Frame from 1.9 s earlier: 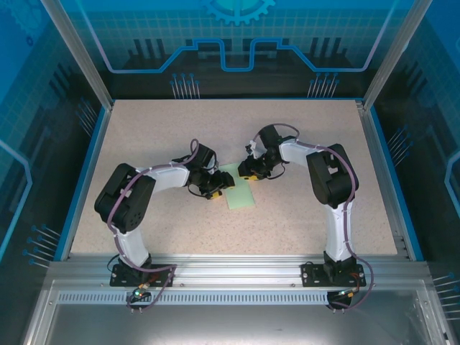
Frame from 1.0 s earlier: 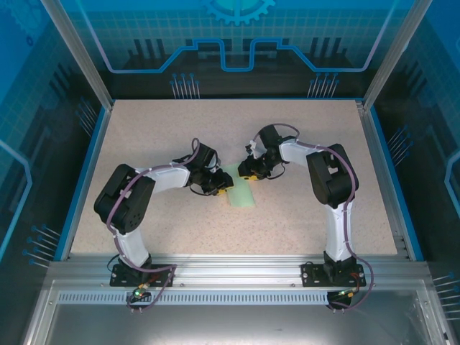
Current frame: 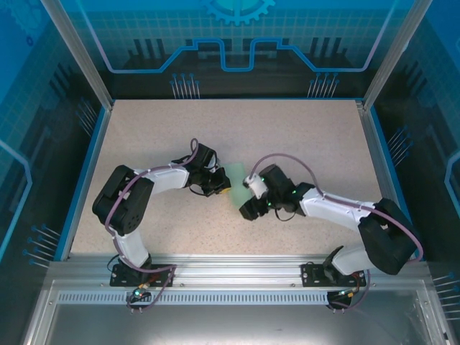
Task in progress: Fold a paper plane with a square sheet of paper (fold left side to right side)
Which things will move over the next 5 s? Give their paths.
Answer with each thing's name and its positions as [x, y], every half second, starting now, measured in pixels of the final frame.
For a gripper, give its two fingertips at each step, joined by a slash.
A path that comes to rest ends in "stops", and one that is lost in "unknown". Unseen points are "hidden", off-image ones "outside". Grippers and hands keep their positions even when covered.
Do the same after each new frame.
robot's left gripper: [229, 188]/[230, 188] [230, 188]/[230, 188] [229, 188]/[230, 188] [221, 187]/[228, 183] [227, 174]/[232, 171] [237, 178]/[241, 176] stops
robot's right gripper: [242, 210]/[254, 199] [232, 219]/[241, 201] [231, 204]/[234, 198] [235, 202]/[235, 202] [235, 201]/[235, 201] [234, 201]/[234, 201] [236, 195]/[236, 195] [242, 192]/[242, 192] stops

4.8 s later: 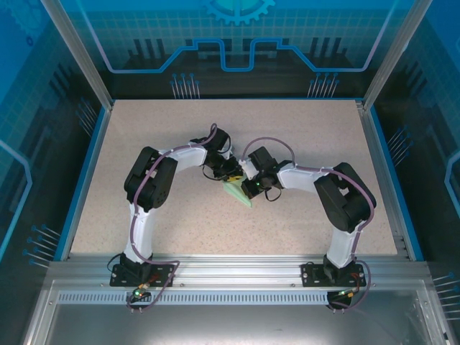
robot's left gripper: [238, 179]/[241, 178] [238, 179]/[241, 178] [238, 179]/[241, 178] [238, 179]/[242, 177] [228, 163]/[235, 160] [228, 184]/[232, 182] [237, 189]/[240, 187] [234, 192]/[237, 190] stops
robot's right gripper: [245, 190]/[245, 190] [244, 189]/[244, 189] [244, 189]/[244, 189] [244, 189]/[244, 189] [244, 189]/[244, 189] [244, 190]/[244, 190] [244, 189]/[244, 189] [244, 189]/[244, 189] [244, 189]/[244, 189] [246, 186]/[252, 184] [240, 198]/[245, 197]

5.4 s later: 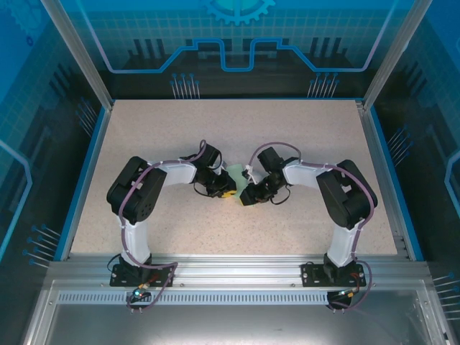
robot's left gripper: [233, 194]/[236, 193] [233, 194]/[236, 193] [231, 193]/[234, 191] [241, 191]/[244, 189] [241, 196]/[244, 195] [237, 198]/[240, 196] [226, 196]/[228, 195] [209, 186]/[213, 184] [234, 195]/[238, 193] stops

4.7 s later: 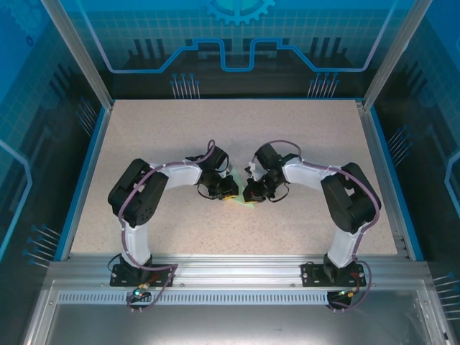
robot's left gripper: [233, 198]/[237, 197] [233, 198]/[236, 197] [233, 198]/[236, 197] [234, 198]/[236, 197] [234, 197]/[237, 196] [240, 200]/[242, 199] [239, 196]/[242, 195] [242, 201]/[244, 200] [237, 201]/[239, 200] [211, 196]/[214, 195] [204, 189]/[217, 183]
robot's right gripper: [245, 202]/[245, 202] [242, 204]/[242, 204] [249, 206]/[249, 206] [259, 202]/[259, 202] [250, 204]/[250, 204] [250, 204]/[250, 204] [251, 204]/[251, 204] [251, 204]/[251, 204] [251, 204]/[251, 204] [251, 204]/[251, 204] [246, 189]/[254, 189]

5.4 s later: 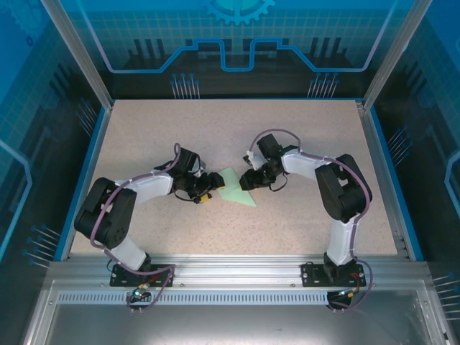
robot's left gripper: [211, 196]/[223, 187] [218, 197]/[230, 188] [223, 195]/[231, 189] [226, 192]/[229, 189] [226, 192]/[229, 190] [227, 188]/[230, 186] [224, 186]/[229, 183] [211, 183]/[223, 176] [219, 194]/[226, 190] [226, 191]/[234, 186] [227, 191]/[236, 186]
robot's right gripper: [242, 188]/[249, 187] [245, 188]/[249, 188] [246, 189]/[249, 188] [250, 187]/[259, 183] [236, 204]/[246, 195] [239, 202]/[247, 194] [241, 199]/[245, 196] [241, 196]/[243, 194] [241, 196]/[243, 195] [242, 197]/[243, 196] [243, 195]/[247, 193]

